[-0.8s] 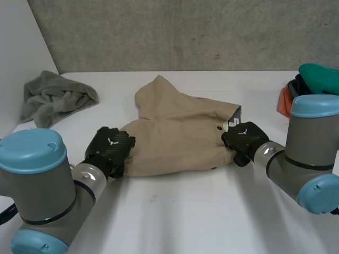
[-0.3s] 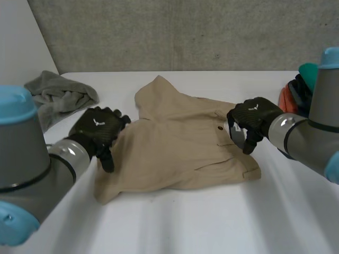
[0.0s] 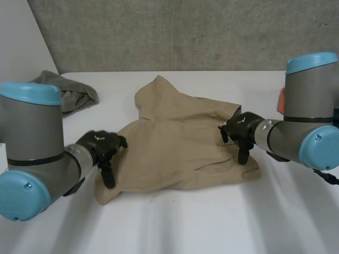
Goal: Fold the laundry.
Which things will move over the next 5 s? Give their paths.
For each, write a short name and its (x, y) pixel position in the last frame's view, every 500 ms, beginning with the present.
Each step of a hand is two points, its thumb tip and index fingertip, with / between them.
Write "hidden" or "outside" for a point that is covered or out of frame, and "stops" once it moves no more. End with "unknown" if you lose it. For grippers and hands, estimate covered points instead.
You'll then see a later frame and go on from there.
tan shorts: (176, 143) (177, 143) (176, 139) (174, 134) (180, 87) (185, 40) (190, 73) (192, 115) (190, 118) (188, 121) (164, 116)
left black-gloved robot hand: (111, 186)/(126, 146) (111, 176)/(117, 166) (104, 154)/(109, 144) (97, 132)/(101, 122) outside outside (85, 66)/(89, 56) (101, 153)/(118, 111) (99, 137)/(108, 109) (98, 121)/(98, 107) (84, 78)/(88, 62)
right black-gloved robot hand: (242, 162)/(225, 141) (243, 152)/(229, 137) (234, 157)/(224, 142) (225, 162)/(219, 148) (247, 83)/(242, 74) (269, 4)/(266, 0) (236, 73)/(228, 53) (236, 149)/(227, 135) (234, 128)/(226, 113) (231, 106)/(225, 91) (253, 87)/(247, 71)

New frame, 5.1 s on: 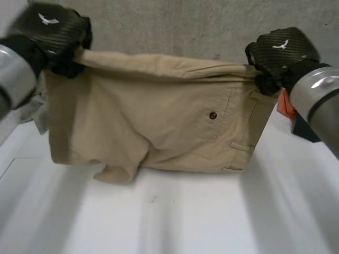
tan shorts: (158, 115) (167, 121) (176, 128) (181, 168) (171, 175) (166, 176) (164, 171) (162, 166) (166, 165) (172, 175) (179, 183)
left black-gloved robot hand: (81, 68)/(85, 50) (94, 109)/(100, 93) (107, 151)/(115, 136) (105, 233)/(122, 213) (123, 158)/(139, 137) (124, 136)/(140, 110) (113, 150)/(130, 116) (102, 164)/(121, 122) (119, 207)/(138, 166) (123, 238)/(140, 210) (116, 206)/(128, 195)
right black-gloved robot hand: (259, 83)/(253, 67) (254, 115)/(248, 101) (249, 147)/(242, 134) (271, 198)/(258, 186) (258, 190)/(248, 176) (248, 180)/(239, 166) (240, 168)/(231, 154) (231, 157)/(224, 142) (231, 146)/(226, 134) (244, 173)/(236, 162) (260, 195)/(248, 183)

